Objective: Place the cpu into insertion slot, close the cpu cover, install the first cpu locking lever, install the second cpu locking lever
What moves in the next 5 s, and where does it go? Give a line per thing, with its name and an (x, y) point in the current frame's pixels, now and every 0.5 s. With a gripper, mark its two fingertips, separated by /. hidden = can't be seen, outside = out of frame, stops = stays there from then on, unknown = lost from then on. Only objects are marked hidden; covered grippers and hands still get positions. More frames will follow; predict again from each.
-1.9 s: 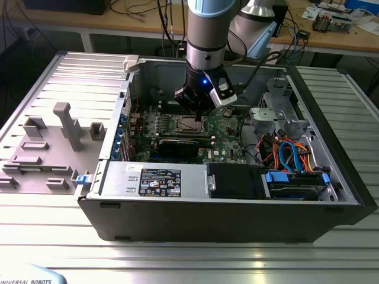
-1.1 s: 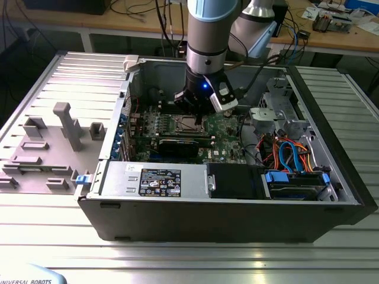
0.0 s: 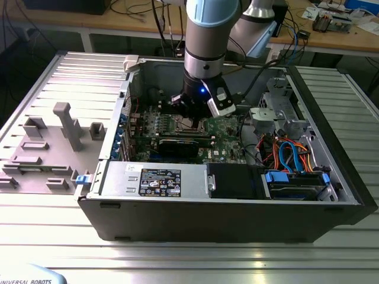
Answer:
gripper: (196, 126)/(196, 126) (187, 128)/(187, 128) (183, 130)/(183, 130) (182, 132)/(181, 132) (178, 131)/(178, 131) (175, 132)/(175, 132) stops

